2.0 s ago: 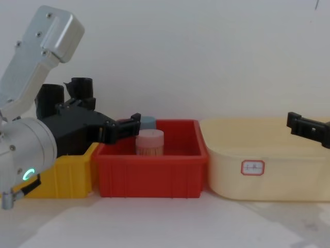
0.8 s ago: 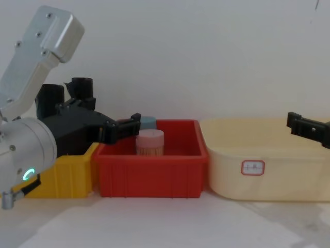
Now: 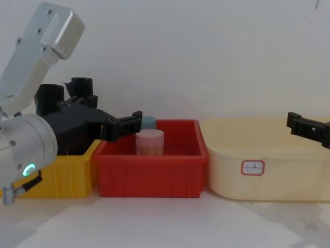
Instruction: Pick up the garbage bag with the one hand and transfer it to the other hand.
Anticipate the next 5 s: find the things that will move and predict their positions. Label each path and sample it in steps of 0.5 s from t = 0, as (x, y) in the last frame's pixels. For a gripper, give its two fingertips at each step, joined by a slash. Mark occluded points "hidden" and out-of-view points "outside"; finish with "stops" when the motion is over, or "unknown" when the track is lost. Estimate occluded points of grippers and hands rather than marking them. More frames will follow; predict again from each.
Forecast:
robot's left gripper: (97, 101)/(140, 119) (88, 85)/(130, 99) (41, 88)/(83, 101) outside/(42, 112) outside/(33, 122) outside/(36, 123) (9, 117)/(47, 125) (25, 125)/(60, 134) (27, 127)/(62, 136) (12, 120)/(51, 129) (16, 123)/(54, 128)

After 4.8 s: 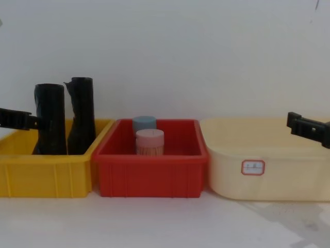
black garbage bag roll: (51, 129) (51, 129) (50, 128) (48, 128) (46, 128) stops
robot's left gripper: (12, 120)/(51, 127) (24, 126)/(61, 132) (32, 126)/(66, 134) (32, 126)/(66, 134) (37, 127)/(62, 133) (40, 128)/(59, 132) stops
robot's right gripper: (288, 113)/outside (288, 113)/outside (288, 113)/outside (288, 113)/outside (288, 113)/outside (288, 113)/outside (285, 111)/outside (263, 90)/(305, 84) (226, 95)/(263, 88) (185, 109)/(218, 100) (155, 112)/(186, 102)

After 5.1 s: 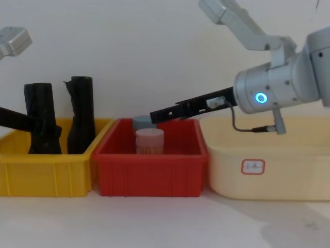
pink-lidded toothpick jar: (150, 154) (150, 154) (150, 154) (150, 154) (150, 154) (152, 153) (156, 132) (180, 71) (225, 44) (270, 73) (280, 152)
robot's right gripper: (150, 112)/(181, 103) (136, 126)/(167, 116) (132, 137)/(162, 126) (128, 142)/(158, 131) (130, 143)/(156, 133) (134, 142)/(153, 135) (136, 123)/(156, 115) (160, 63)/(181, 57) (204, 32)/(228, 25) (250, 61)/(275, 54) (266, 106)/(293, 103)

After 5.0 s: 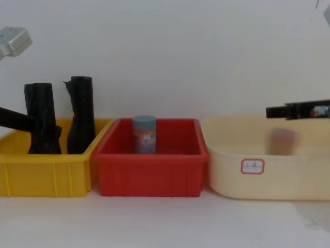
black garbage bag roll: (43, 128) (43, 124) (44, 95) (55, 34) hidden hidden hidden hidden hidden hidden hidden
pink-lidded toothpick jar: (280, 152) (270, 154) (266, 154) stops
robot's left gripper: (41, 128)/(57, 132) (41, 128)/(57, 132) (41, 101)/(57, 104) (51, 36)/(67, 38) outside outside outside outside stops
robot's right gripper: (266, 106)/(293, 103) (266, 125)/(302, 124) (267, 130)/(304, 130) (267, 132)/(304, 132) (268, 129)/(305, 129) (270, 103)/(306, 100) (269, 65)/(301, 62) (268, 60)/(300, 56) (265, 62)/(302, 57) (258, 54)/(295, 50) (254, 28)/(292, 24)

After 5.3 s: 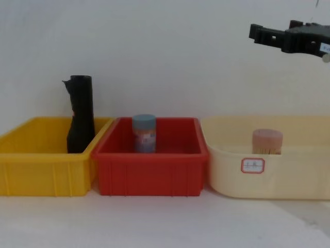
robot's right gripper: (251, 25)/(289, 21) (249, 18)/(287, 14) (259, 15)/(297, 13) (263, 19)/(301, 20) (260, 18)/(299, 20) (262, 24)/(301, 26) (273, 71)/(315, 68) (286, 111)/outside (288, 113)/outside stops

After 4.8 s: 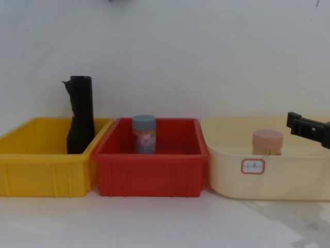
black garbage bag roll: hidden (108, 0) (105, 17) (103, 34) (100, 51) (101, 70) (103, 87) (105, 100) (106, 105) (106, 107) (107, 110)
robot's left gripper: outside outside (101, 5)/(115, 6) (99, 28)/(114, 30) (99, 48)/(114, 52) (100, 66)/(116, 72) (102, 83)/(119, 90) (104, 97)/(123, 105) (106, 107)/(127, 116) stops

